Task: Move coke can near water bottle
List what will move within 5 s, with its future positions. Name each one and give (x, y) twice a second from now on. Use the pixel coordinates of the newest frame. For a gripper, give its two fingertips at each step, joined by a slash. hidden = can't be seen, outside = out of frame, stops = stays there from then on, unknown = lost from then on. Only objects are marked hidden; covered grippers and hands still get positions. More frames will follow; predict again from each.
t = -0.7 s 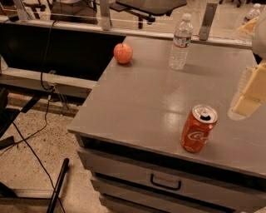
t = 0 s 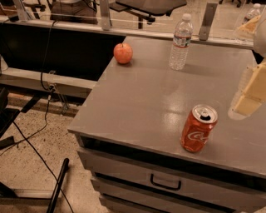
red coke can: (199, 129) (199, 129) (199, 129) (199, 129) (199, 129) (196, 128) (196, 128) (196, 124) (202, 101) (205, 76) (198, 62)
robot gripper: (233, 115)/(234, 34) (224, 130)/(225, 56) (217, 146)/(217, 74) (207, 156)/(207, 89) (190, 151)/(196, 98) (178, 135)/(184, 106) (178, 131)/(183, 107) (180, 126)/(183, 105) (186, 101)/(190, 83) (190, 73)/(196, 59) (187, 57)/(192, 46)

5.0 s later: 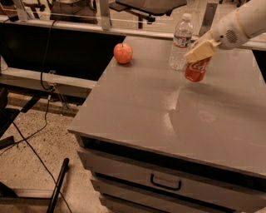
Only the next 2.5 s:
red coke can: (198, 62) (195, 60) (191, 58) (189, 60) stops
robot gripper: (187, 57)/(192, 46) (182, 55)/(190, 45) (178, 53)/(187, 43) (176, 58)/(186, 42) (175, 62)/(187, 35) (189, 59)/(200, 33)

